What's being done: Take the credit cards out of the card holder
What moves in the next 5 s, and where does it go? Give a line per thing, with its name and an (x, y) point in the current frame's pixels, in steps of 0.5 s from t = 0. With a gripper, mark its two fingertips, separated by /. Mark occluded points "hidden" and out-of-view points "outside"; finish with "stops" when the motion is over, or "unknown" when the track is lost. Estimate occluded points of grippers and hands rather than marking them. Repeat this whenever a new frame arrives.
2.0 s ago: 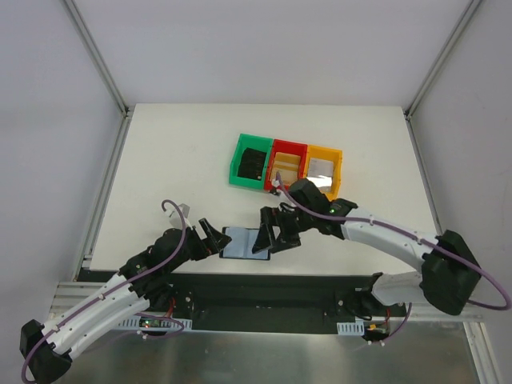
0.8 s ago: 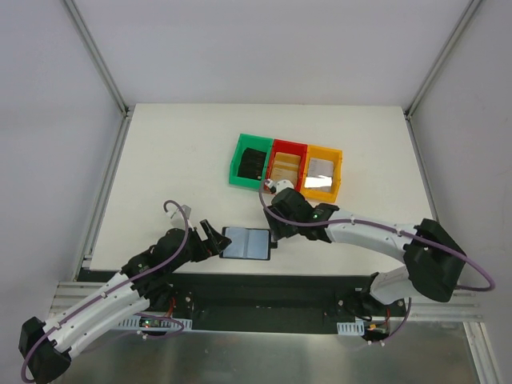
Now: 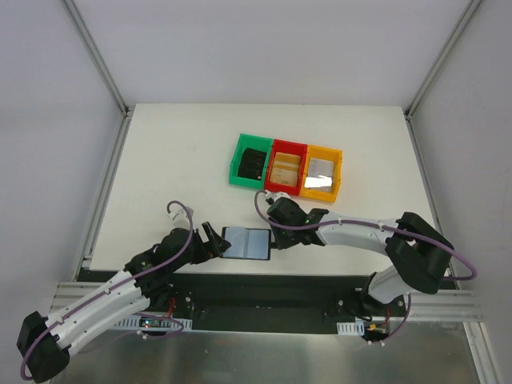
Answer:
robot's left gripper: (211, 249)/(229, 243) (217, 247)/(231, 243) (226, 246)/(238, 244) (234, 246)/(245, 244) (246, 248)/(256, 247) (264, 242)/(273, 245) (252, 235)/(262, 240) (238, 239)/(250, 241) (234, 242)/(238, 242) (238, 244)/(238, 244) (239, 245)/(239, 245)
robot's right gripper: (277, 243)/(281, 242) (279, 245)/(279, 245) (279, 244)/(279, 244) (279, 245)/(279, 245) (280, 245)/(280, 245) (280, 245)/(280, 245) (287, 241)/(289, 241) (281, 236)/(290, 232) (253, 234)/(260, 232) (250, 240)/(256, 240) (251, 241)/(256, 241)

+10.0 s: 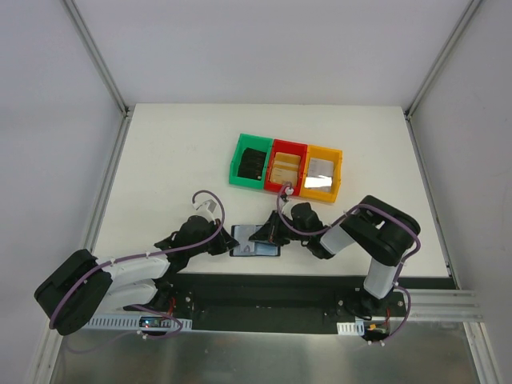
silver credit card: (246, 240) (248, 241) (248, 241) (249, 241) (250, 241) (250, 241) (251, 242) (253, 242) (255, 242) (259, 243) (263, 243)
robot's right gripper: (249, 238)/(249, 238) (252, 238)/(253, 239) (253, 238)/(254, 239) (250, 237)/(252, 239) (248, 236)/(251, 238) (248, 235)/(250, 237) (250, 237)/(251, 238) (252, 237)/(253, 238) (255, 238)/(256, 239) (258, 239)/(258, 239) (263, 240)/(263, 240)

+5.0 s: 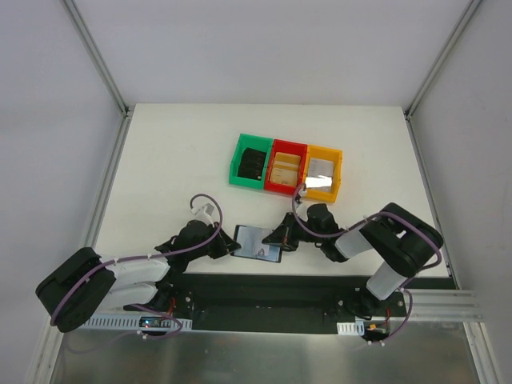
silver credit card: (262, 244) (275, 227) (288, 210) (286, 224) (280, 244) (276, 246) (273, 240) (272, 237) (273, 238) (273, 239) (278, 228)
robot's left gripper: (239, 245)/(239, 244) (235, 245)/(237, 245) (231, 230)/(244, 228) (255, 226)/(259, 235) (269, 233)/(269, 240) (271, 243)/(271, 244) (265, 237)/(265, 237) (263, 230)/(263, 230) (263, 232)/(263, 232) (262, 232)/(262, 232) (259, 226)/(259, 234)
robot's right gripper: (262, 240)/(262, 240) (271, 241)/(271, 241) (288, 211)/(288, 211) (283, 231)/(283, 231) (278, 249)/(278, 249) (278, 251)/(278, 250) (280, 243)/(283, 239) (274, 232)/(275, 229) (272, 231)/(273, 230) (273, 233)/(274, 233) (277, 230)/(277, 230)

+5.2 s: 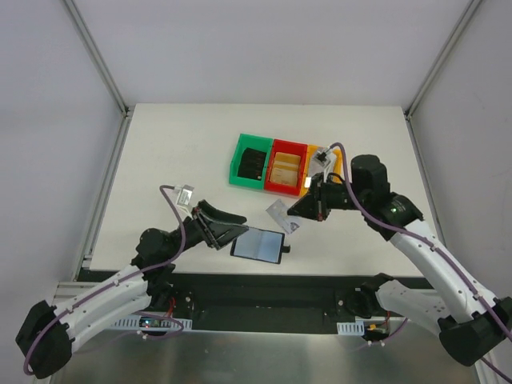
silver credit card: (283, 217) (307, 199) (318, 184) (318, 181) stops
robot's left gripper: (246, 217)/(247, 225) (235, 218)/(240, 223) (240, 223)/(245, 227) (240, 227)/(245, 230) (238, 230)/(244, 232) (238, 231)/(245, 233) (238, 231)/(245, 233) (238, 231)/(245, 233) (238, 231)/(245, 233) (238, 231)/(244, 233) (229, 232)/(243, 232)
robot's right gripper: (288, 211)/(288, 211) (309, 195)/(309, 195) (319, 187)/(319, 187) (321, 177)/(321, 177) (321, 177)/(321, 177) (319, 182)/(319, 182) (319, 187)/(319, 187) (320, 184)/(320, 184) (321, 173)/(322, 171) (320, 150)/(324, 146) (276, 179)/(297, 160)

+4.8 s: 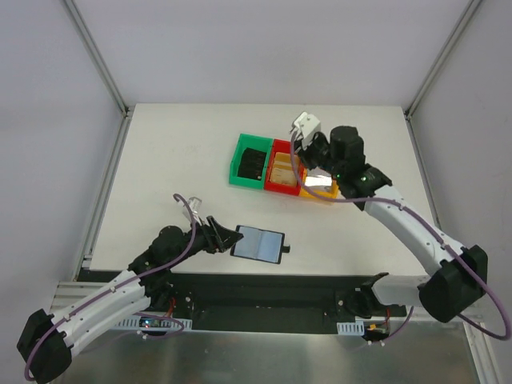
robot's left gripper: (232, 233)/(242, 234) (227, 237)/(242, 235) (233, 241)/(247, 242) (232, 242)/(247, 243) (232, 243)/(246, 244) (233, 244)/(247, 244) (239, 244)/(252, 244) (243, 246)/(256, 246) (242, 240)/(256, 241) (243, 246)/(257, 247) (252, 248)/(264, 250)
robot's right gripper: (294, 147)/(299, 141) (273, 186)/(298, 174) (280, 220)/(305, 210) (277, 238)/(295, 234) (286, 246)/(291, 245) (291, 249)/(291, 249) stops

